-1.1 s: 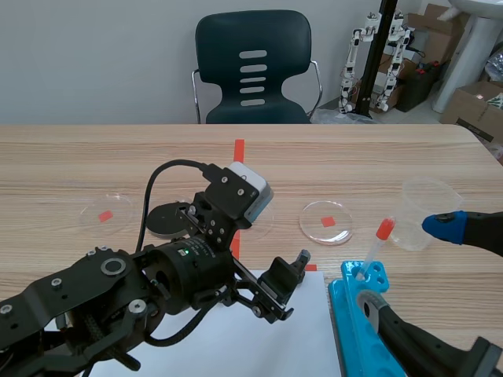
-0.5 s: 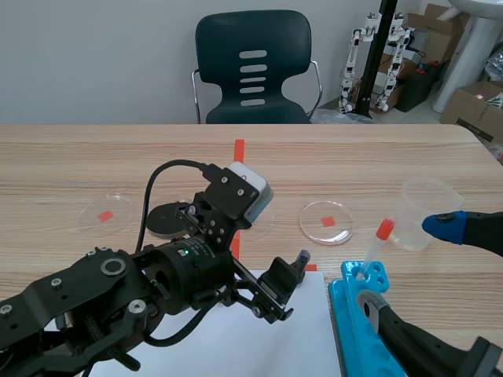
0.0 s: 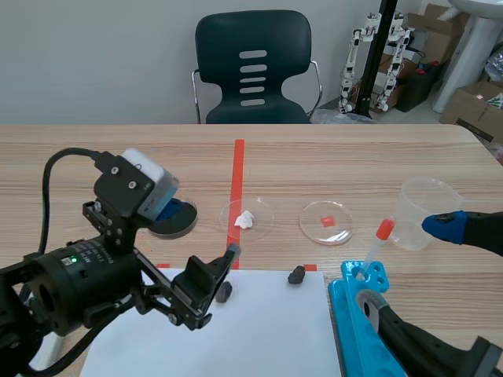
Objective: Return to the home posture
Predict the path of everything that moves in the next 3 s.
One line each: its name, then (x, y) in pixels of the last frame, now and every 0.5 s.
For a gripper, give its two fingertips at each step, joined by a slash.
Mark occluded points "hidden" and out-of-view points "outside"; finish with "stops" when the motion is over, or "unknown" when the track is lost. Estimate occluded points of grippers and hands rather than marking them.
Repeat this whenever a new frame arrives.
robot's left gripper: (189, 212)/(235, 245) (95, 239)/(152, 282) (59, 258)/(120, 310) stops

